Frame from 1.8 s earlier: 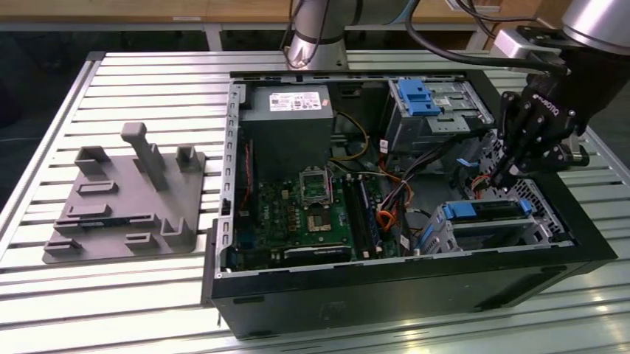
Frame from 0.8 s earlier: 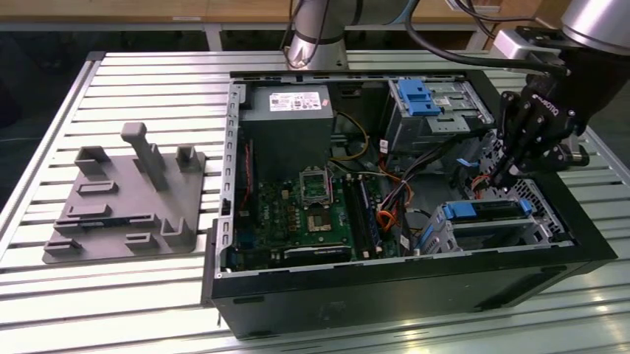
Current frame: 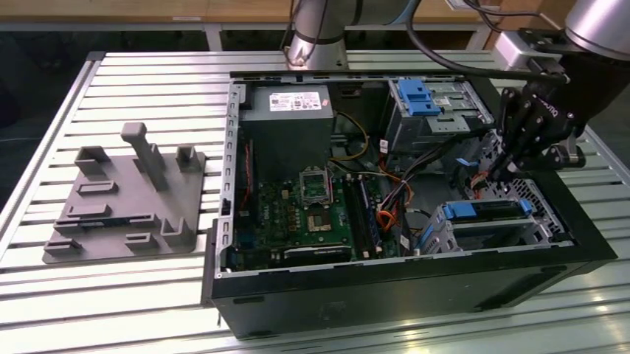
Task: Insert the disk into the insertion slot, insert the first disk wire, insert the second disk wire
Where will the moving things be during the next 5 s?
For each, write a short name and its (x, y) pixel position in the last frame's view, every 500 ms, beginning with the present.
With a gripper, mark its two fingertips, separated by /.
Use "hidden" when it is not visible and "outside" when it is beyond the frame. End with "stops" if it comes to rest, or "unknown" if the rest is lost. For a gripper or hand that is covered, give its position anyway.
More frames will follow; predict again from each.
gripper: (496, 175)/(498, 179) (497, 176)/(499, 180) (498, 178)/(500, 182) (500, 181)/(502, 185) (502, 186)/(505, 190) (502, 186)/(505, 190) (504, 188)/(506, 192) stops

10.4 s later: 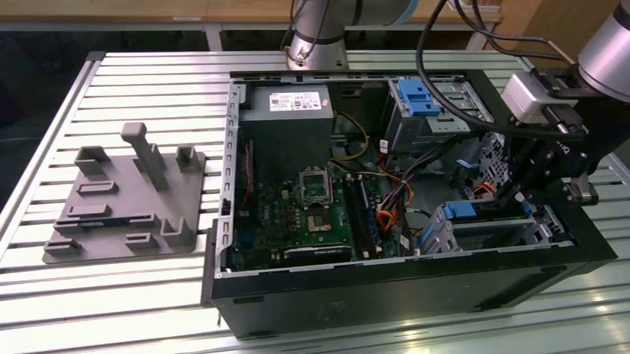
gripper: (502, 201)/(505, 206) (502, 192)/(511, 207) (508, 175)/(524, 200) (511, 171)/(528, 196) (511, 170)/(527, 196) (511, 170)/(527, 196) (511, 170)/(527, 195) (508, 168)/(525, 191) (503, 163)/(520, 184) (493, 154)/(509, 174) (491, 157)/(508, 176)

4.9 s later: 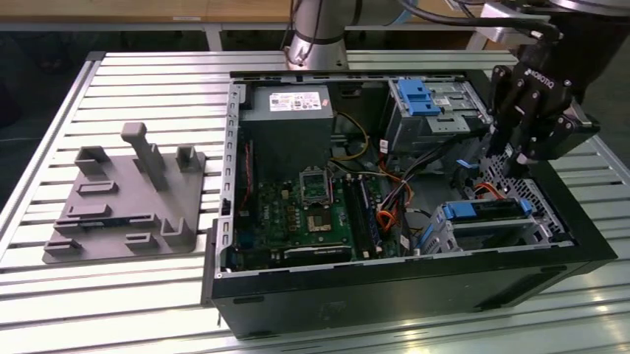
gripper: (491, 156)/(508, 175) (490, 160)/(508, 177) (488, 161)/(508, 177) (481, 157)/(500, 172) (469, 157)/(487, 171) (472, 161)/(491, 173) (467, 161)/(485, 172) (463, 164)/(481, 176) stops

